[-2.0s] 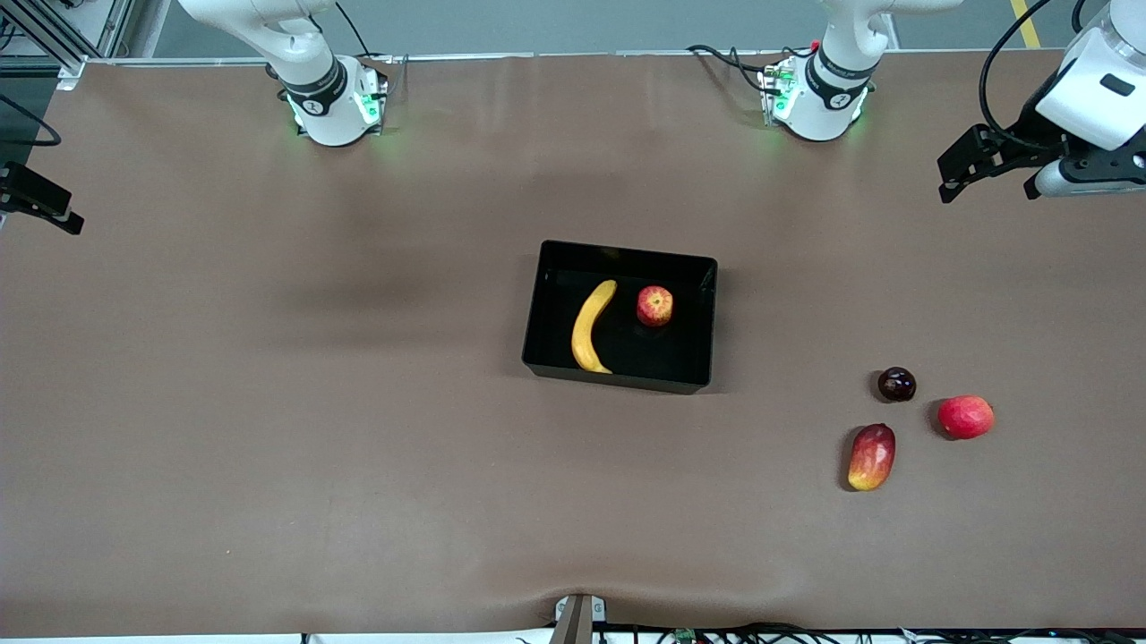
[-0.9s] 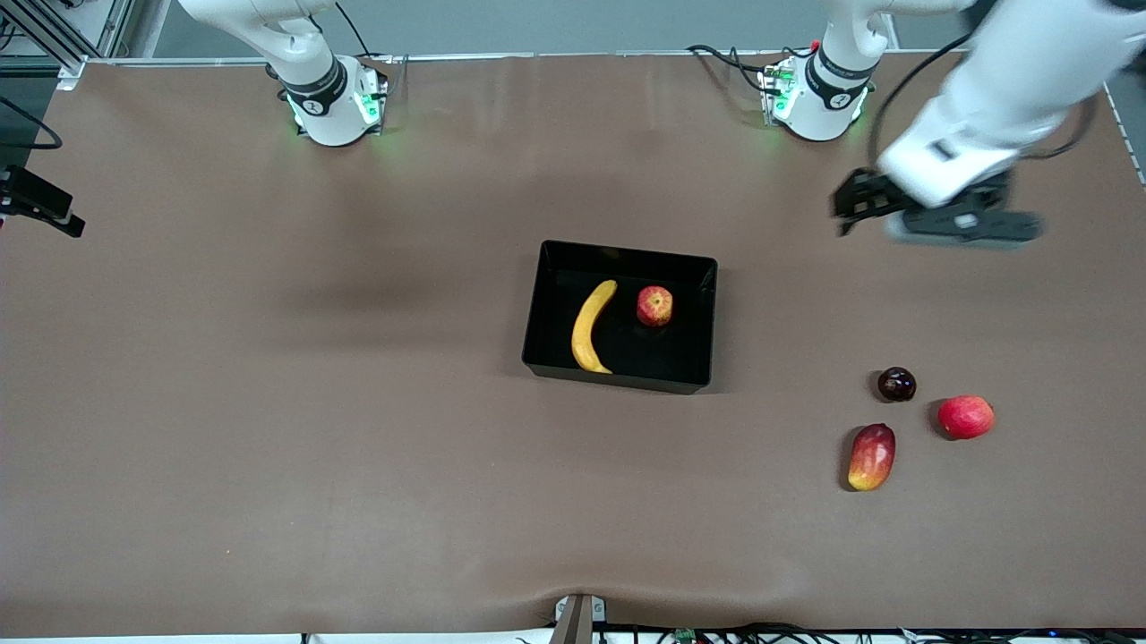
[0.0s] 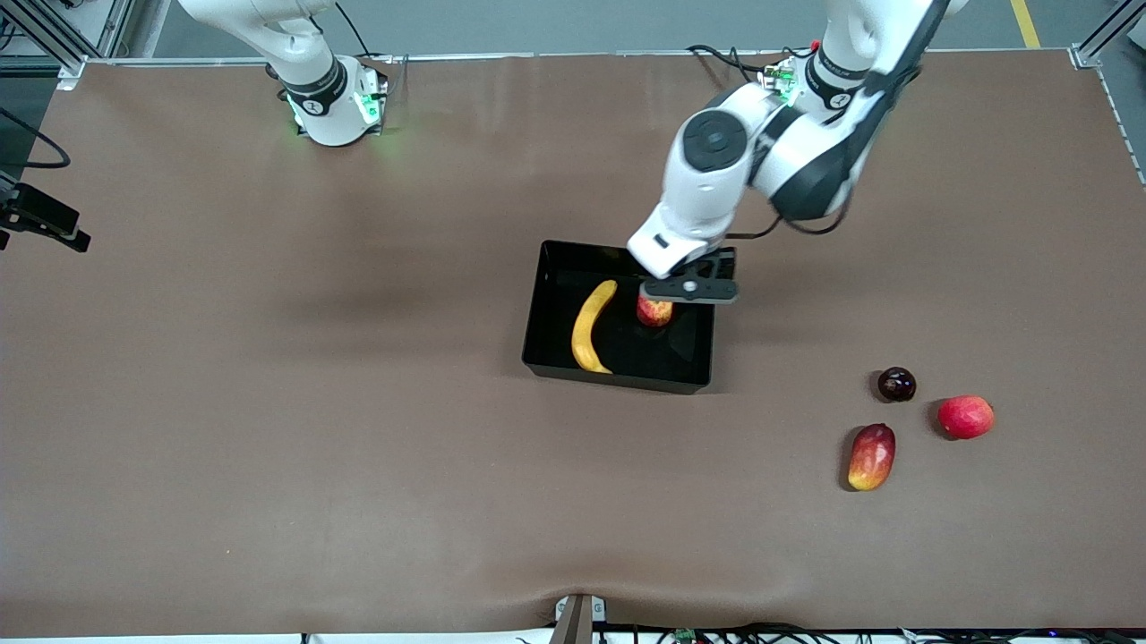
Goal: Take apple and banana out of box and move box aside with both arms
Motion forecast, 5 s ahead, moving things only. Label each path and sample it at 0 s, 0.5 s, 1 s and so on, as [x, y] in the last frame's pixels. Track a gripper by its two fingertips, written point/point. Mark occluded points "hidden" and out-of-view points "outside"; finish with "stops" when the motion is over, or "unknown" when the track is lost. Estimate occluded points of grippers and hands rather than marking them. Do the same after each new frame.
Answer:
red-yellow apple: [655, 306] [655, 306] [655, 306] [655, 306] [657, 308] [704, 327] [814, 362] [866, 403] [915, 444] [933, 462] [929, 467]
robot's left gripper: [649, 282]/[703, 285] [633, 299]/[682, 301] [632, 298]/[679, 300] [639, 297]/[672, 298] [638, 304]/[672, 305] [682, 311]/[723, 310] [800, 349]/[843, 351] [871, 389]/[913, 397] [905, 428]/[946, 439] [923, 444]/[961, 459] [919, 451]/[956, 465]
robot's right gripper: [11, 242]/[86, 244] [30, 272]/[104, 273] [90, 316]/[158, 316] [83, 321]/[152, 321] [99, 326]/[162, 327] [110, 326]/[172, 327] [119, 323]/[180, 324] [148, 322]/[205, 320] [188, 320]/[244, 319] [207, 318]/[262, 318] [241, 311]/[297, 313]

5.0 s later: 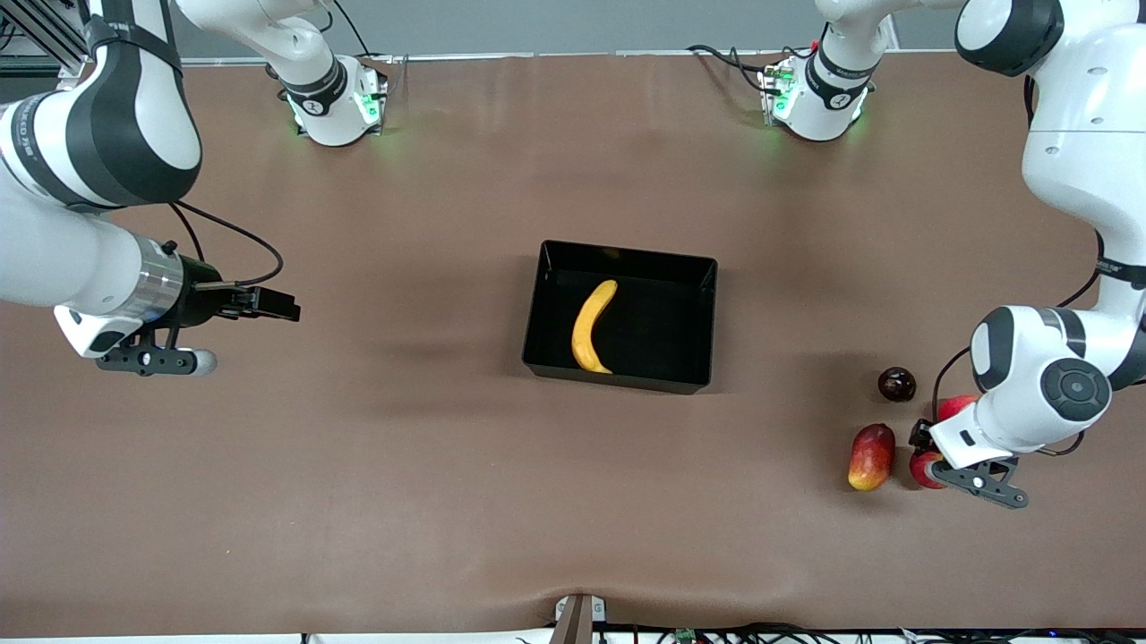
yellow banana: [589, 327] [589, 327] [589, 327] [589, 327] [589, 327] [589, 327] [589, 327] [590, 328] [594, 329] [604, 331] [667, 349]
robot's left gripper: [920, 451]/[958, 465] [915, 451]/[953, 466] [916, 454]/[973, 475] [822, 406]/[878, 419] [668, 344]/[721, 352] [591, 324]/[641, 334] [565, 323]/[610, 332] [563, 319]/[602, 326] [578, 325]/[595, 327] [586, 322]/[605, 325] [641, 335]/[662, 339]
robot's right gripper: [240, 311]/[296, 313] [246, 310]/[303, 312] [259, 308]/[316, 310] [264, 307]/[321, 308] [267, 306]/[324, 307] [268, 305]/[325, 307] [269, 304]/[325, 306] [282, 300]/[338, 301] [306, 292]/[362, 297] [318, 289]/[373, 295] [369, 286]/[423, 294]

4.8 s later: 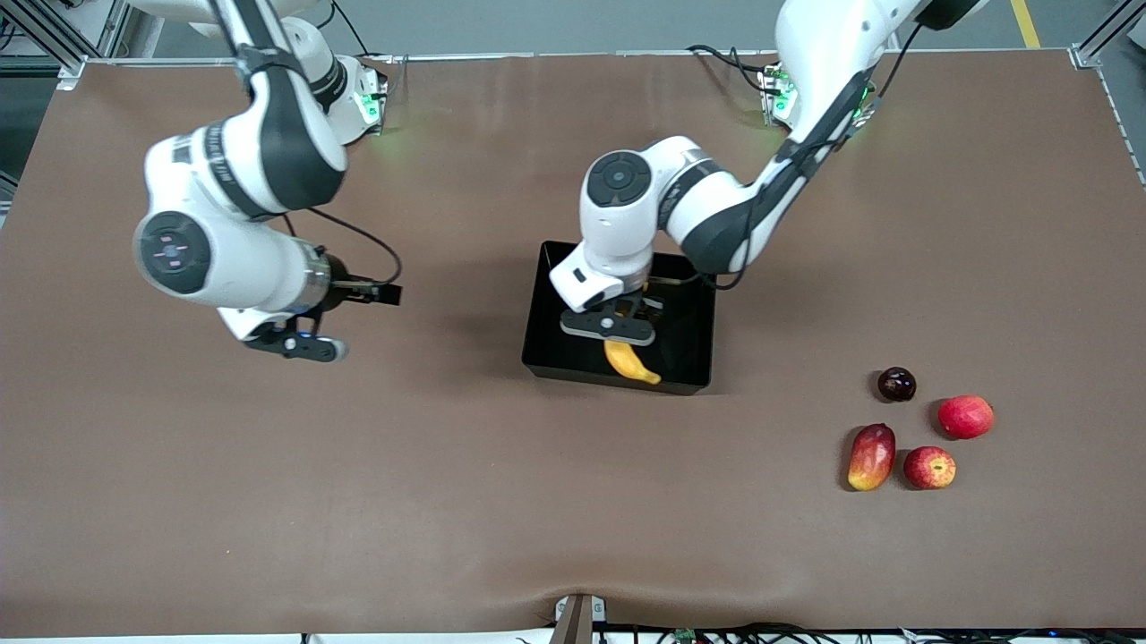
yellow banana: [621, 336] [716, 363] [777, 376] [808, 386] [821, 394] stops
black rectangular box: [621, 317] [621, 317] [621, 317] [618, 319] [613, 323] [601, 331] [538, 331] [423, 315] [302, 320] [266, 330] [257, 333]
robot's left gripper: [607, 327]/[627, 330] [698, 345]/[719, 351] [779, 356]/[797, 368] [806, 368]/[823, 380] [814, 378]/[829, 391] [814, 383]/[828, 395] [810, 381]/[836, 401] [802, 381]/[849, 406] [812, 367]/[867, 384] [828, 353]/[890, 361] [879, 336]/[952, 339]
robot's right gripper: [340, 286]/[394, 295] [406, 288]/[459, 296] [483, 297]/[531, 307] [500, 305]/[540, 315] [525, 309]/[528, 309] [515, 313]/[518, 314] [450, 316]/[453, 317] [321, 307]/[324, 307] [205, 318]/[208, 318] [167, 336]/[169, 336] [165, 342]/[176, 341]

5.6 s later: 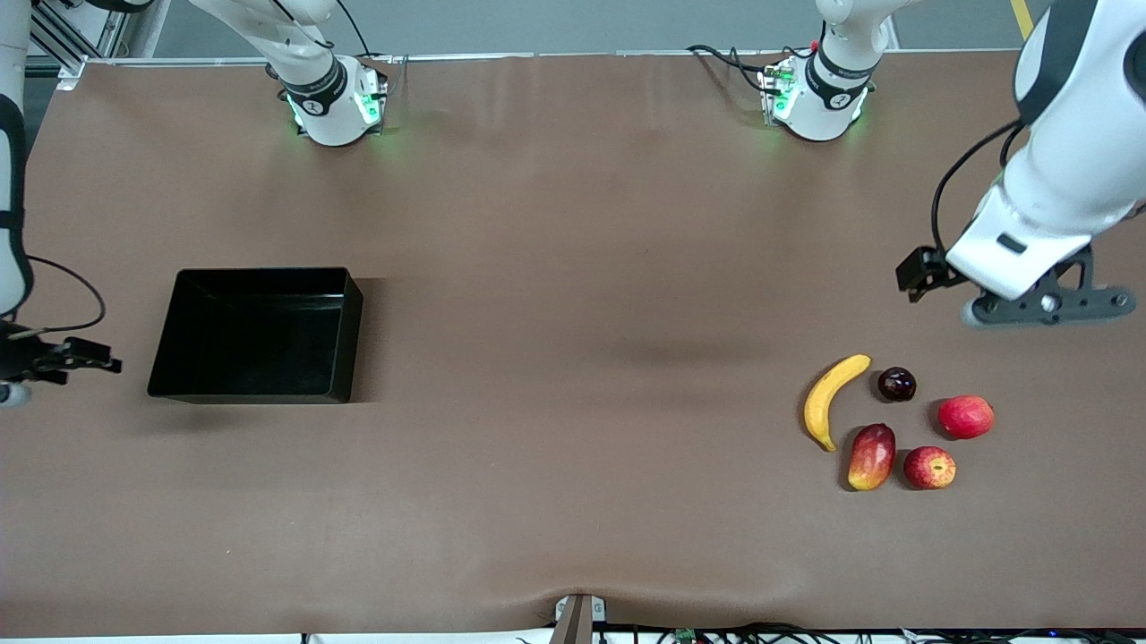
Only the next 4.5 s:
robot's left gripper: [913, 295]/[993, 290] [916, 268]/[998, 261] [905, 253]/[986, 247] [936, 225]/[1014, 218] [932, 218]/[1009, 211] [960, 216]/[1038, 210] stops
robot's right gripper: [67, 378]/[117, 367] [32, 364]/[84, 350] outside/[50, 346] [21, 360]/[76, 347] [51, 280]/[127, 278] [61, 248]/[129, 247] [3, 240]/[79, 240] stops

